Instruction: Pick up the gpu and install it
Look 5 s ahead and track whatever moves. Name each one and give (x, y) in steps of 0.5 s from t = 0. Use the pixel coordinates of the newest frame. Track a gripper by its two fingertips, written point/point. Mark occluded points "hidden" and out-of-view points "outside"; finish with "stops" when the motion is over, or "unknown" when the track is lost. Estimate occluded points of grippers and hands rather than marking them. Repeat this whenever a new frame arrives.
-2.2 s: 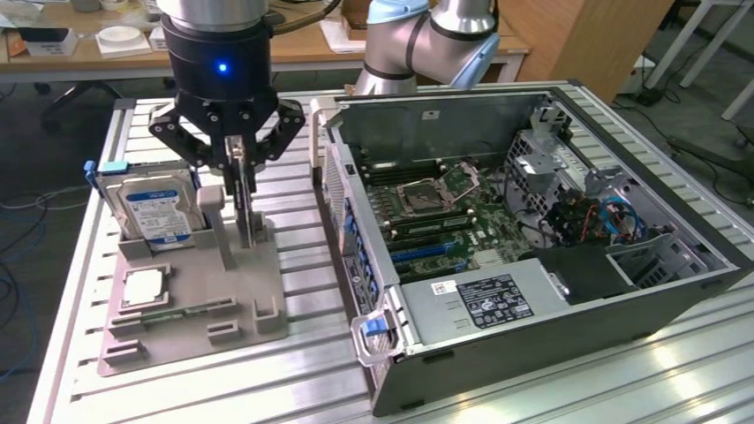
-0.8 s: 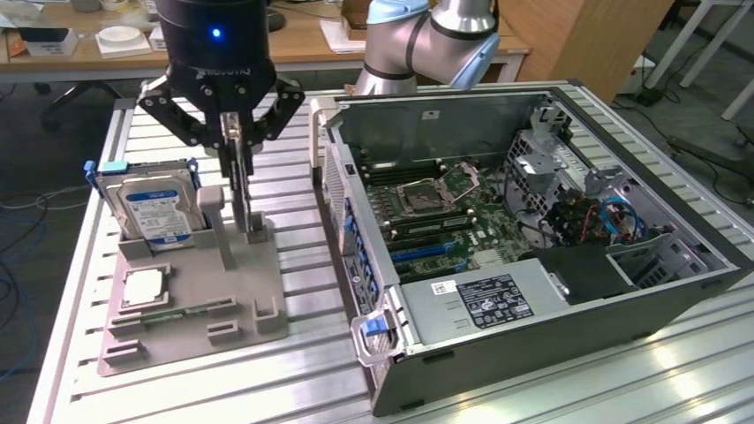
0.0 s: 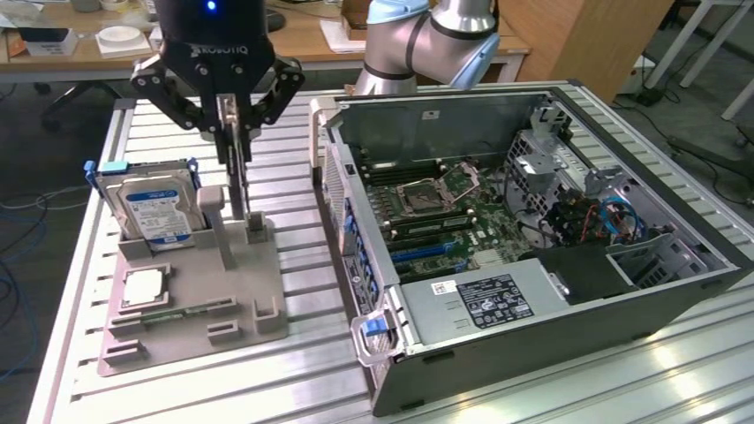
graphics card: (234, 157) (236, 155) (237, 153) (238, 151) (247, 150) (253, 149) (260, 148) (267, 147) (276, 147) (284, 146) (292, 145)
gripper: (245, 164)/(227, 165) (243, 157)/(226, 159) (244, 157)/(226, 159) (248, 157)/(231, 158) (255, 156)/(238, 157) (262, 155)/(245, 157) (268, 155)/(251, 156) (275, 154)/(258, 155) (282, 153)/(265, 155) (289, 153)/(272, 154) (296, 152)/(280, 153)

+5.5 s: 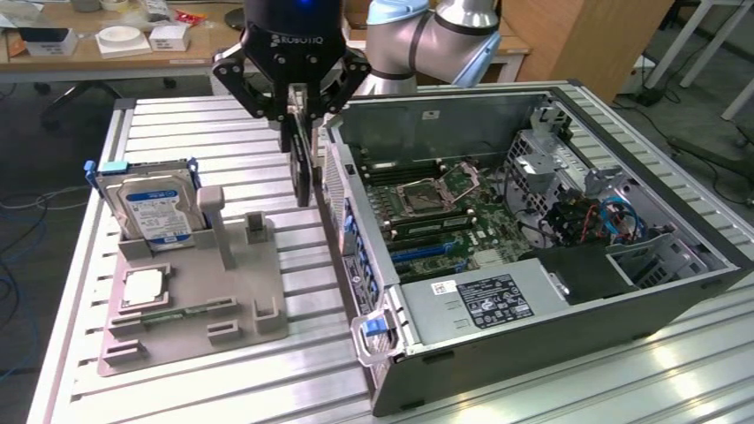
graphics card: (300, 145) (308, 144) (316, 144) (323, 143) (330, 142) (337, 141) (344, 141) (352, 140) (359, 140) (367, 139) (375, 139)
gripper: (303, 151)/(287, 152) (310, 150)/(294, 152) (317, 150)/(302, 151) (324, 149)/(308, 150) (331, 148)/(315, 150) (338, 148)/(322, 149) (345, 147)/(329, 148) (351, 146)/(336, 147) (359, 145)/(343, 147) (366, 145)/(351, 146) (373, 144)/(358, 145)

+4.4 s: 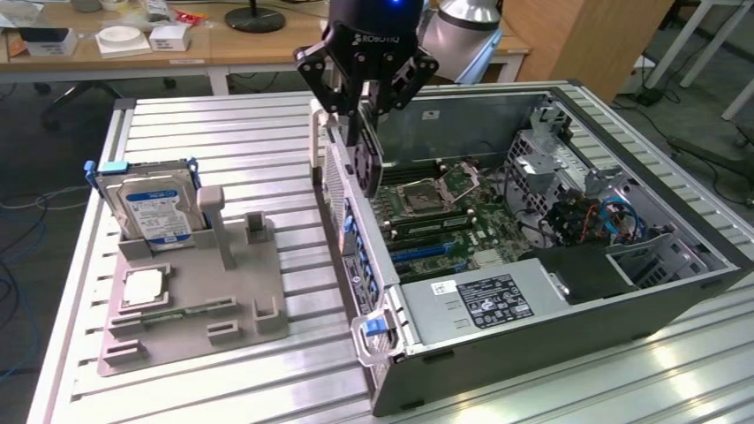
graphics card: (365, 139) (374, 139) (381, 138) (388, 137) (392, 137) (397, 136) (403, 135) (409, 135) (415, 134) (421, 134) (426, 133)
gripper: (364, 145)/(350, 146) (372, 144)/(357, 145) (378, 143)/(364, 145) (385, 143)/(370, 144) (391, 142)/(376, 143) (396, 142)/(382, 143) (402, 141)/(388, 142) (407, 141)/(393, 142) (413, 140)/(399, 141) (419, 140)/(405, 141) (424, 139)/(410, 140)

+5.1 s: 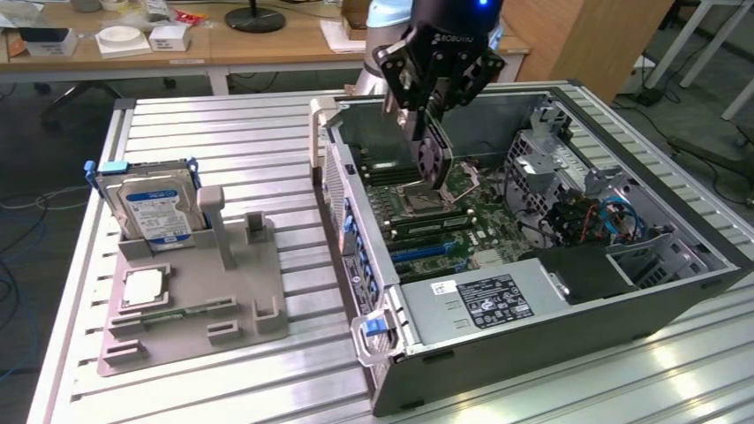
graphics card: (428, 133) (433, 132) (437, 132) (442, 132) (446, 131) (450, 131) (453, 130) stops
gripper: (425, 139)/(412, 140) (430, 139)/(416, 140) (435, 138)/(421, 139) (439, 138)/(426, 139) (443, 137)/(430, 138) (447, 137)/(435, 138) (452, 137)/(439, 138) stops

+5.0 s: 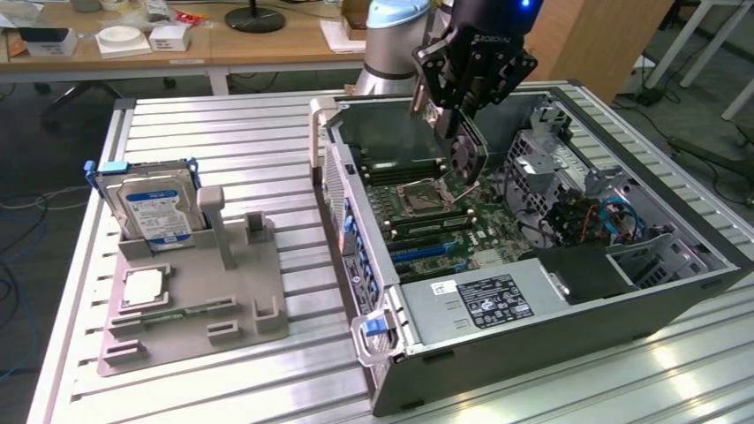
graphics card: (458, 130) (462, 129) (466, 128) (470, 128) (474, 127) (478, 127) (482, 127) (486, 126) (490, 126) stops
gripper: (457, 136)/(444, 137) (461, 136)/(448, 137) (464, 136)/(452, 137) (470, 135)/(457, 136) (476, 135)/(463, 136) (480, 135)/(468, 135) (484, 134)/(472, 135) (489, 134)/(477, 135) (494, 133)/(482, 134) stops

